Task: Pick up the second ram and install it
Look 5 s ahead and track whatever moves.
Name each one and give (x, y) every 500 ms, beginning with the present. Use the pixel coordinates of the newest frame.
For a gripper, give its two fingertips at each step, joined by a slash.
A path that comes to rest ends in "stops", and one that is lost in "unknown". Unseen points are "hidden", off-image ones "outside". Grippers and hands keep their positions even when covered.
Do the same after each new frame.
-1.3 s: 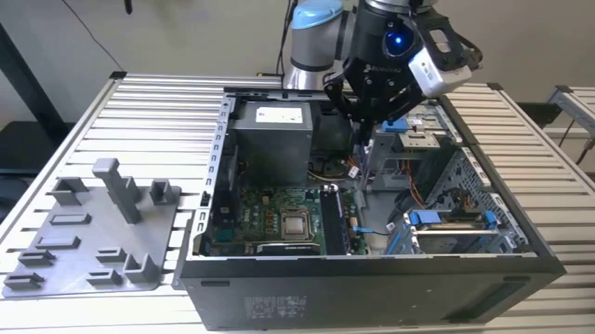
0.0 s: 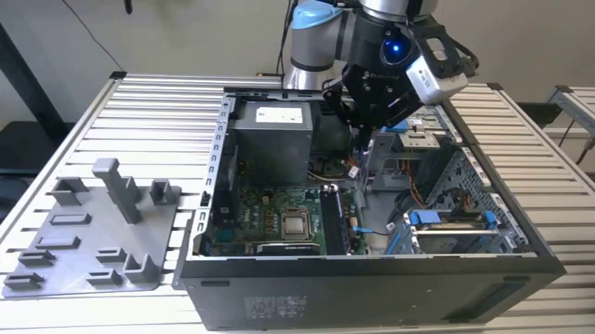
RAM stick: (361, 161) (360, 164) (359, 167) (358, 171) (356, 175) (355, 179) (354, 184) (351, 187) (347, 191) (343, 194) (341, 196)
gripper: (363, 145)/(360, 145) (362, 146)/(360, 146) (361, 150)/(359, 150) (360, 155)/(358, 154) (358, 159)/(356, 159) (357, 163)/(355, 163) (355, 168)/(353, 167) (352, 172)/(350, 172) (347, 176)/(345, 176) (342, 179)/(341, 179) (341, 182)/(339, 182)

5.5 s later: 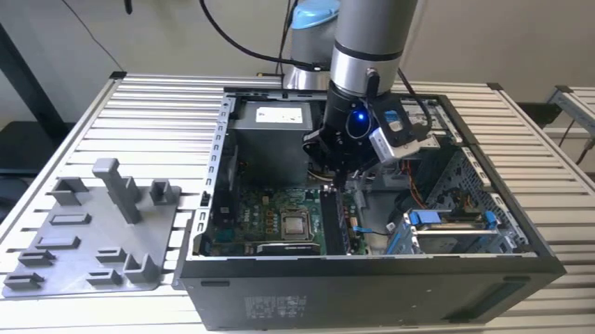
RAM stick: (340, 198) (338, 199) (338, 201) (337, 204) (336, 208) (335, 210) (335, 212) stops
gripper: (341, 183)/(339, 183) (339, 186)/(337, 186) (336, 188)/(334, 188) (335, 191)/(334, 191) (334, 195)/(333, 195) (334, 198)/(332, 198) (333, 200)/(332, 200) (333, 200)/(331, 200) (333, 202)/(331, 202) stops

